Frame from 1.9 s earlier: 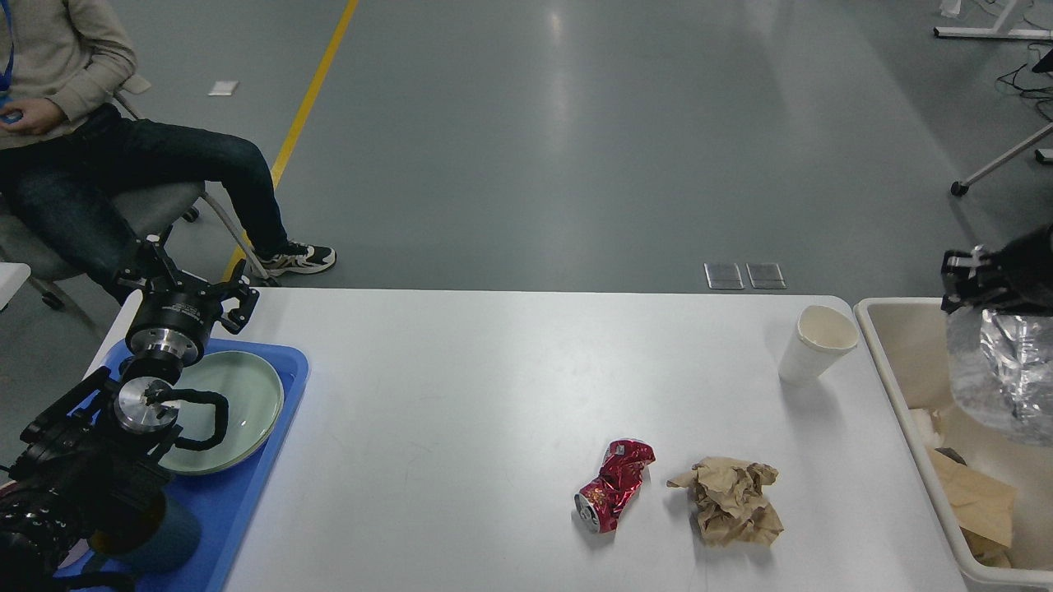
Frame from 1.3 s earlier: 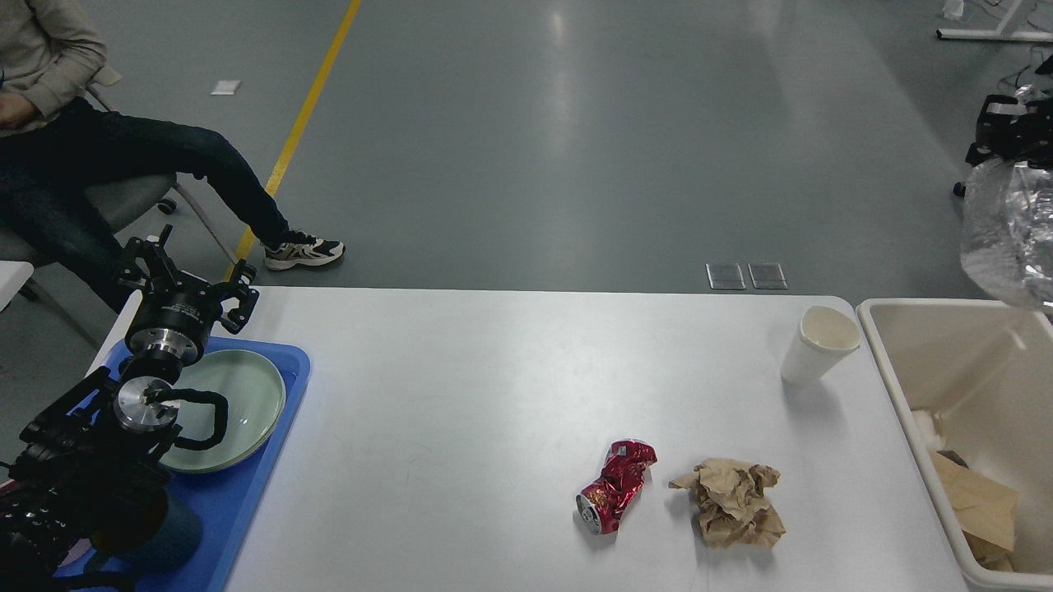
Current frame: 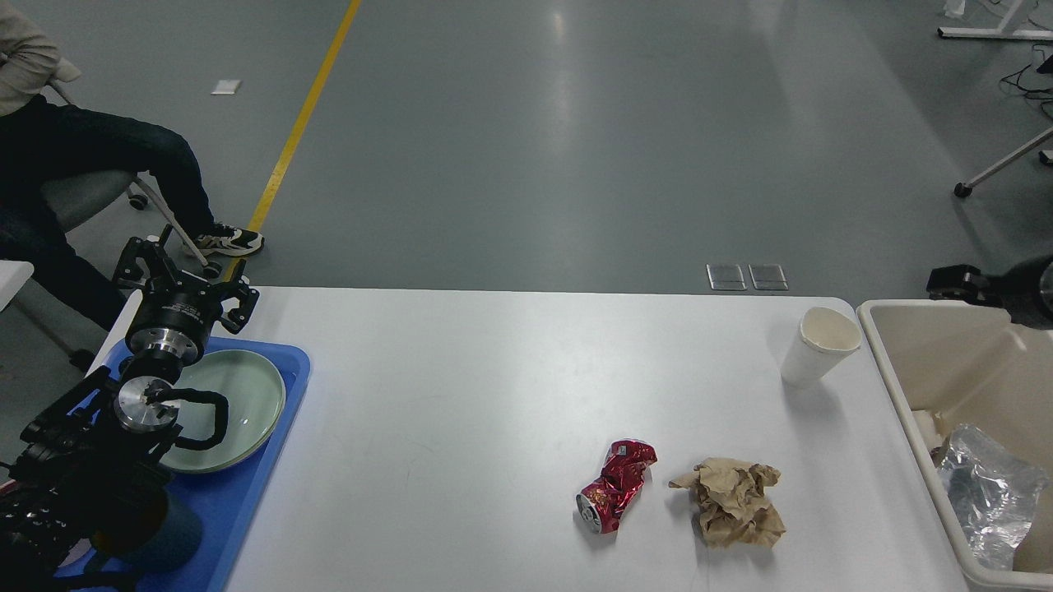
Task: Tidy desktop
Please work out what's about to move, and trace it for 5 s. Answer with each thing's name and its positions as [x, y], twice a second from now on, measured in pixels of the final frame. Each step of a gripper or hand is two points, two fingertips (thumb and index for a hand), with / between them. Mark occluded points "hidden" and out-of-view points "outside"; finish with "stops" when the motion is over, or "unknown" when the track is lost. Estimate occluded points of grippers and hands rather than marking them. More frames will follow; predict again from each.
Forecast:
white paper cup: [818, 345] [818, 345] [818, 345] [816, 345] [814, 345] [809, 345] [816, 266] [891, 116] [1007, 343] [990, 526] [976, 514]
human hand: outside outside outside outside [3, 141]/[2, 166] [5, 161]/[0, 183] [7, 174]/[0, 192] [8, 190]/[0, 208] [7, 219]/[0, 237] [7, 218]/[0, 236] [6, 200]/[0, 222]
robot's right gripper: [930, 287]/[1006, 308] [826, 260]/[905, 279] [837, 313]/[906, 330] [849, 327]/[907, 358] [836, 337]/[873, 357] [842, 353]/[842, 353] [835, 308]/[835, 308] [929, 104]/[929, 104] [1033, 320]/outside [988, 385]/outside [824, 317]/[891, 344]

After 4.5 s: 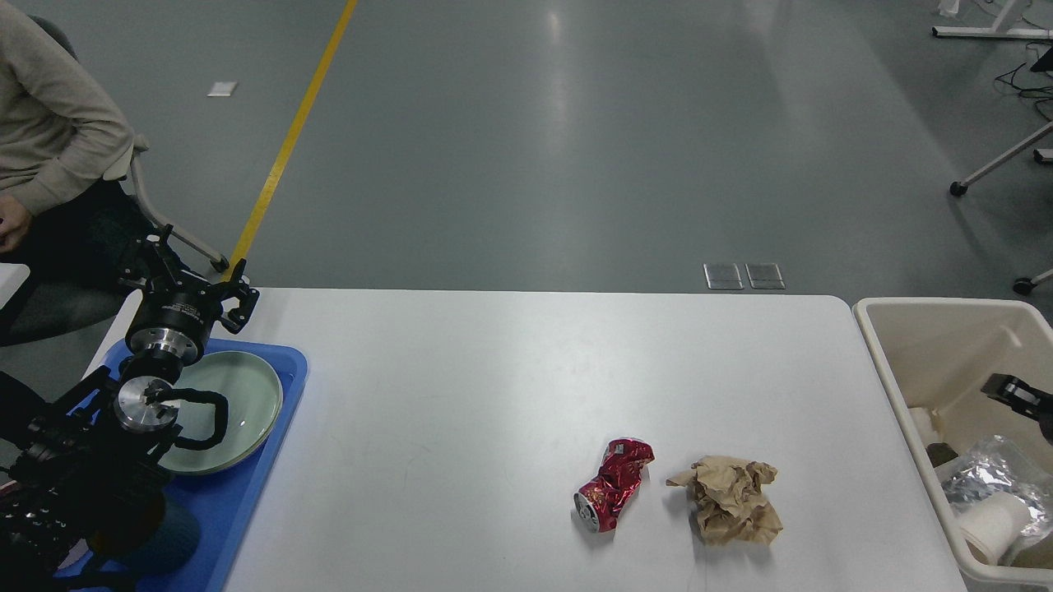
white paper cup: [990, 526] [977, 515] [969, 508] stops
crumpled brown paper: [730, 500] [730, 500] [730, 500] [730, 500] [730, 500] [726, 500] [794, 372] [913, 234] [1031, 346] [953, 464] hidden
human hand: [7, 219]/[0, 237] [6, 201]/[0, 223] [5, 185]/[0, 210] [3, 174]/[0, 197] [3, 180]/[0, 203] [2, 209]/[2, 233] [2, 207]/[2, 232] [4, 208]/[0, 232] [5, 192]/[0, 212] [7, 181]/[0, 198] [5, 191]/[0, 214]
robot's right gripper: [995, 390]/outside [834, 316]/[901, 343] [737, 422]/[809, 440] [717, 476]/[784, 499] [704, 477]/[765, 501] [716, 502]/[716, 502] [791, 386]/[791, 386] [927, 201]/[927, 201] [1022, 324]/outside [1007, 379]/outside [857, 356]/[923, 378]

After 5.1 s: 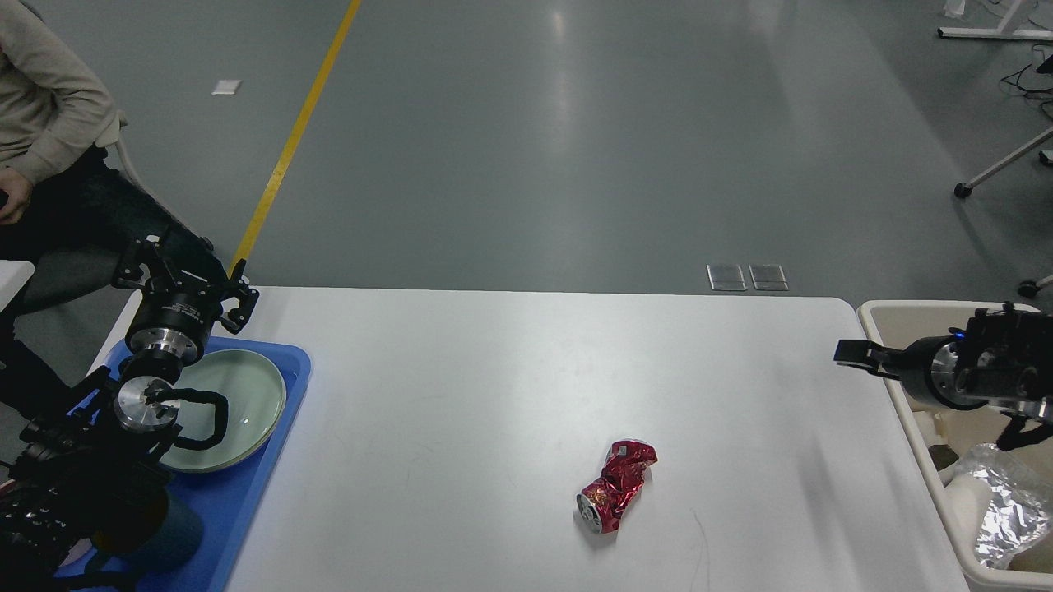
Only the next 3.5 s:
crushed red can: [615, 485] [615, 485] [615, 485] [617, 484] [637, 465] [734, 373] [926, 247] [1048, 349]
robot's right gripper: [813, 367]/[879, 388] [657, 435]/[717, 469] [600, 455]/[655, 483] [598, 470]/[630, 486] [616, 489]/[616, 489] [705, 376]/[705, 376] [894, 212]/[894, 212] outside

